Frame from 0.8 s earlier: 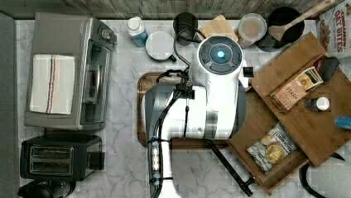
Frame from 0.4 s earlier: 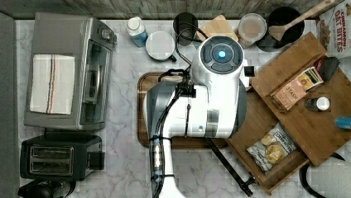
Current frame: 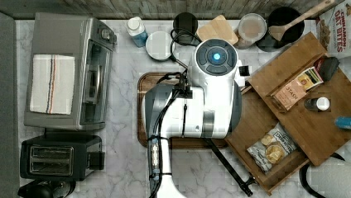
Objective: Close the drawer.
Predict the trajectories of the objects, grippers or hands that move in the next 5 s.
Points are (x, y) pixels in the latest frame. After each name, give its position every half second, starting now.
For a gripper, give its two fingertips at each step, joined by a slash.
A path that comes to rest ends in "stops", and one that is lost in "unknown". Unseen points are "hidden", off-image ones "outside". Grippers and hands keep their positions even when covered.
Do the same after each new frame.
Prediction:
wooden drawer with black handle: (262, 135) (262, 135) (262, 135) (262, 135) (262, 135) (262, 135) (262, 135) (262, 135) (262, 135) (264, 134) (271, 128)
bag of potato chips: (272, 148) (272, 148) (272, 148) (272, 148) (272, 148) (272, 148) (272, 148) (272, 148) (272, 148) (273, 147) (281, 141)
gripper: (201, 94)/(197, 90) (199, 90)/(195, 88) (174, 93)/(169, 93) (155, 123)/(150, 123) (166, 127)/(162, 128) (181, 126)/(177, 127) (183, 141)/(179, 142) (201, 146)/(197, 148) (217, 159)/(213, 162) (222, 159)/(218, 162) (229, 155)/(226, 158)

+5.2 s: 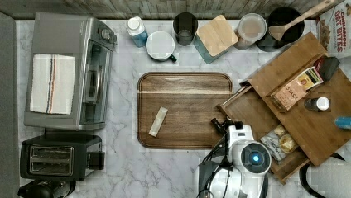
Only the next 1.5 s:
wooden drawer with black handle: (274, 125) (289, 112) (303, 102) (303, 102)
gripper: (234, 151)/(231, 154) (252, 137)/(248, 140) (265, 127)/(261, 130) (264, 127)/(261, 130)

